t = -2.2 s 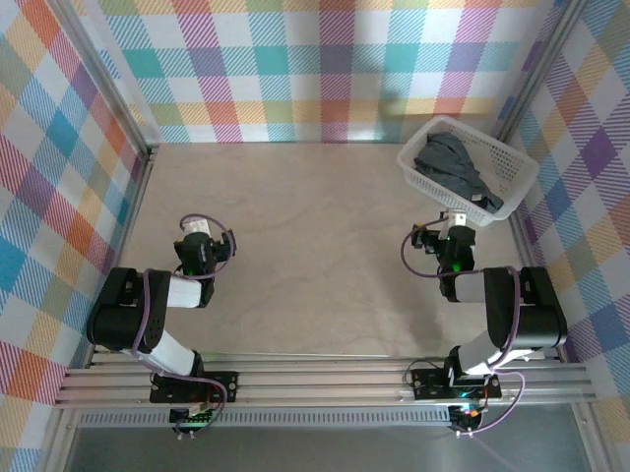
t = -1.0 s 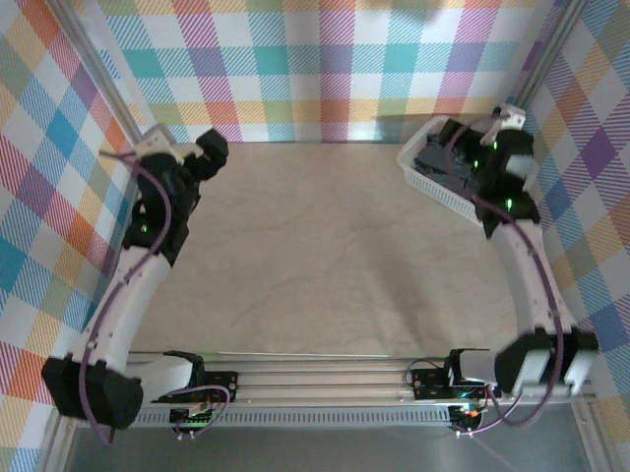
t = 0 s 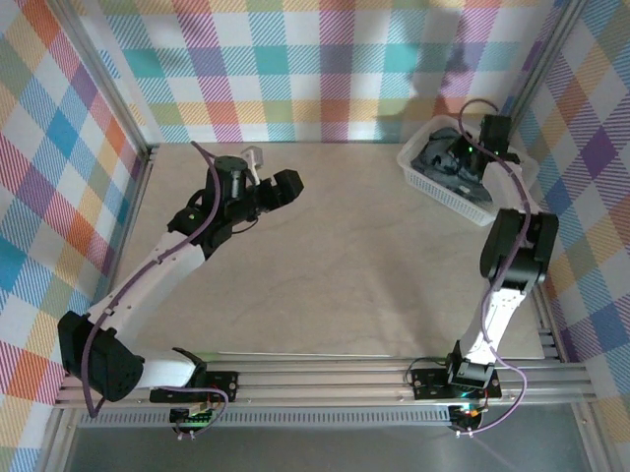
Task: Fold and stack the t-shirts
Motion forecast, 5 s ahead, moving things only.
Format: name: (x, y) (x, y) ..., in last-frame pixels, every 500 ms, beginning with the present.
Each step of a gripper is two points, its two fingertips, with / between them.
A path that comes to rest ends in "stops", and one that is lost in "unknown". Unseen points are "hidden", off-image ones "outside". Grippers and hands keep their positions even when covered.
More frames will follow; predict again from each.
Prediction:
dark blue-gray t-shirt: (452, 168) (384, 108) (314, 222) (302, 246) (300, 243) (295, 237) (292, 236) (297, 252) (302, 253) (310, 248) (320, 245)
robot's left gripper: (278, 191)/(300, 181) (237, 198)/(263, 183) (231, 259)/(255, 246) (256, 300)/(278, 278) (267, 292)/(285, 270) (263, 263)/(263, 262) (242, 177)/(250, 172) (229, 273)/(244, 261) (245, 294)/(256, 282) (227, 273)/(227, 272) (198, 187)/(198, 187)
robot's right gripper: (452, 148)/(452, 148) (401, 79)/(401, 79) (302, 255)/(316, 255) (329, 212)/(347, 215) (303, 215)/(311, 216) (334, 215)/(334, 215) (352, 219)/(352, 219) (378, 228)/(378, 228) (378, 230)/(378, 230) (390, 225)/(390, 225) (404, 150)/(404, 150)

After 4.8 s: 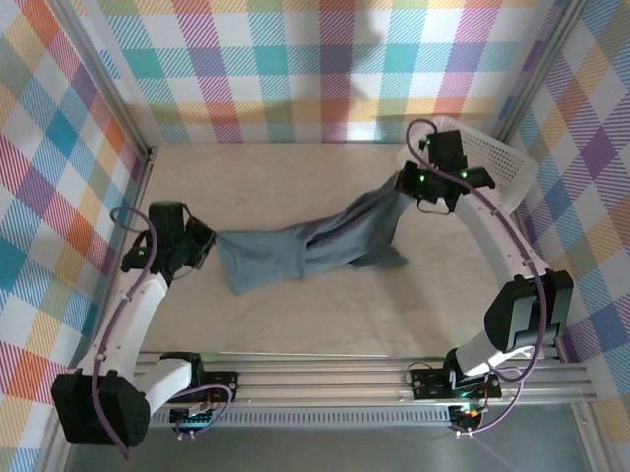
dark blue-gray t-shirt: (321, 242) (320, 249) (318, 256) (318, 259) (318, 259) (318, 259) (317, 257) (314, 255) (273, 206) (276, 216) (259, 157)
robot's left gripper: (211, 237)/(211, 237) (173, 191)/(173, 191) (192, 239)/(192, 239) (190, 231)/(190, 231) (192, 232)/(192, 232) (194, 234)/(194, 234) (194, 233)/(194, 233) (195, 231)/(195, 231) (144, 144)/(144, 144) (110, 114)/(110, 114) (143, 100)/(143, 100)
robot's right gripper: (400, 183)/(400, 183) (422, 164)/(424, 165) (403, 261)/(417, 272) (396, 272)/(405, 279) (393, 310)/(402, 319) (383, 308)/(392, 319) (382, 311)/(389, 320) (377, 272)/(377, 272) (402, 151)/(402, 151) (415, 104)/(415, 104) (370, 63)/(370, 63)

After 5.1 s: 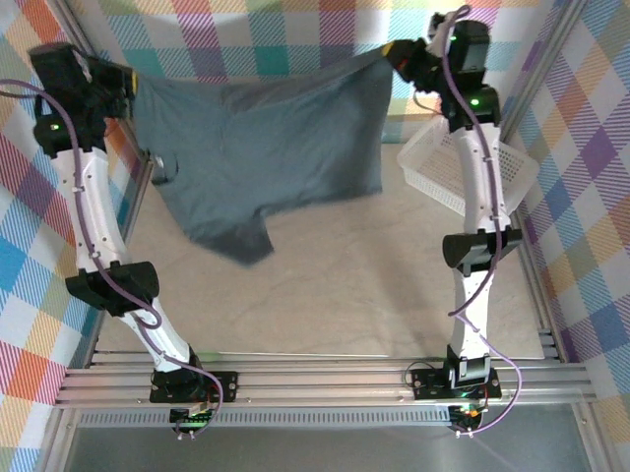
dark blue-gray t-shirt: (256, 146) (268, 159) (259, 207) (259, 220) (262, 221) (270, 228) (279, 235) (281, 236) stops
robot's left gripper: (128, 73)/(128, 73) (151, 149)/(151, 148) (203, 279)/(209, 262) (215, 247)/(219, 238) (233, 255)/(239, 247) (258, 253)/(265, 247) (216, 259)/(225, 246) (218, 325)/(228, 315) (226, 342)/(236, 334) (227, 344)/(239, 334) (227, 351)/(239, 341)
robot's right gripper: (387, 50)/(387, 50) (427, 95)/(427, 95) (391, 230)/(403, 240) (354, 200)/(364, 205) (373, 226)/(383, 230) (407, 257)/(417, 263) (370, 246)/(383, 252) (380, 258)/(393, 264) (371, 264)/(380, 267) (386, 262)/(394, 266) (389, 256)/(400, 261)

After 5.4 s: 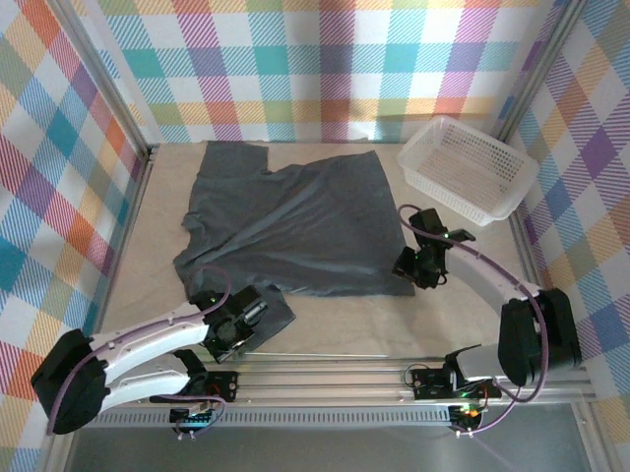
dark blue-gray t-shirt: (285, 239) (285, 239) (285, 239) (291, 240) (298, 241) (300, 231) (300, 220) stops
robot's left gripper: (233, 346)/(233, 346) (239, 328)/(239, 328) (237, 329)/(237, 329) (247, 323)/(248, 322) (238, 310)/(238, 309) (235, 246)/(235, 246) (220, 224)/(220, 224) (211, 221)/(211, 221) (208, 222)/(208, 222) (204, 224)/(204, 224) (198, 231)/(211, 220)
robot's right gripper: (399, 274)/(411, 280) (409, 287)/(418, 296) (413, 288)/(413, 288) (431, 277)/(431, 277) (432, 286)/(432, 286) (425, 254)/(425, 254) (413, 224)/(413, 224) (411, 219)/(411, 219) (416, 218)/(416, 218) (412, 215)/(412, 215) (405, 210)/(415, 216)

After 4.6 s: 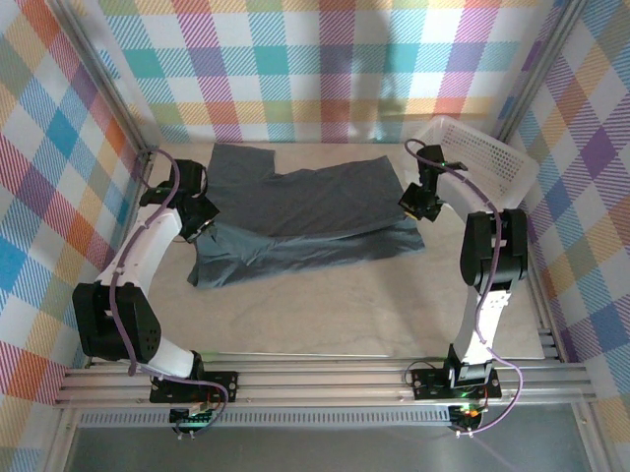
dark blue-gray t-shirt: (298, 217) (298, 217) (298, 217) (297, 223) (296, 236) (295, 241) stops
robot's left gripper: (202, 224)/(203, 224) (194, 233)/(212, 218) (206, 278)/(213, 271) (197, 284)/(203, 277) (189, 302)/(196, 292) (205, 275)/(216, 259) (238, 290)/(244, 277) (247, 270)/(247, 269) (266, 245)/(266, 245) (276, 244)/(276, 244) (278, 222)/(280, 222)
robot's right gripper: (412, 214)/(412, 214) (405, 210)/(417, 217) (408, 236)/(413, 239) (405, 239)/(409, 241) (405, 278)/(413, 281) (390, 235)/(403, 240) (389, 244)/(401, 250) (390, 246)/(402, 252) (392, 245)/(403, 250) (392, 245)/(403, 250) (391, 250)/(402, 256)

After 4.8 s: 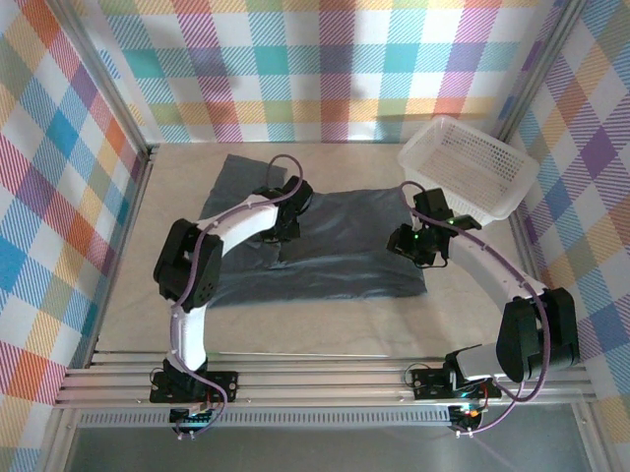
dark blue-gray t-shirt: (295, 241) (295, 241) (296, 247) (298, 255) (296, 262) stops
robot's left gripper: (275, 236)/(280, 236) (271, 228)/(273, 227) (229, 274)/(229, 274) (229, 288)/(229, 288) (220, 298)/(222, 297) (216, 198)/(227, 190) (220, 166)/(229, 159) (233, 174)/(242, 167) (238, 177)/(238, 177) (241, 174)/(241, 174) (241, 168)/(241, 167)
robot's right gripper: (392, 248)/(403, 253) (388, 255)/(400, 260) (388, 267)/(397, 272) (392, 287)/(403, 292) (395, 291)/(408, 297) (385, 215)/(403, 221) (383, 195)/(399, 201) (383, 191)/(398, 197) (391, 193)/(404, 199) (401, 203)/(413, 209) (401, 205)/(413, 210)

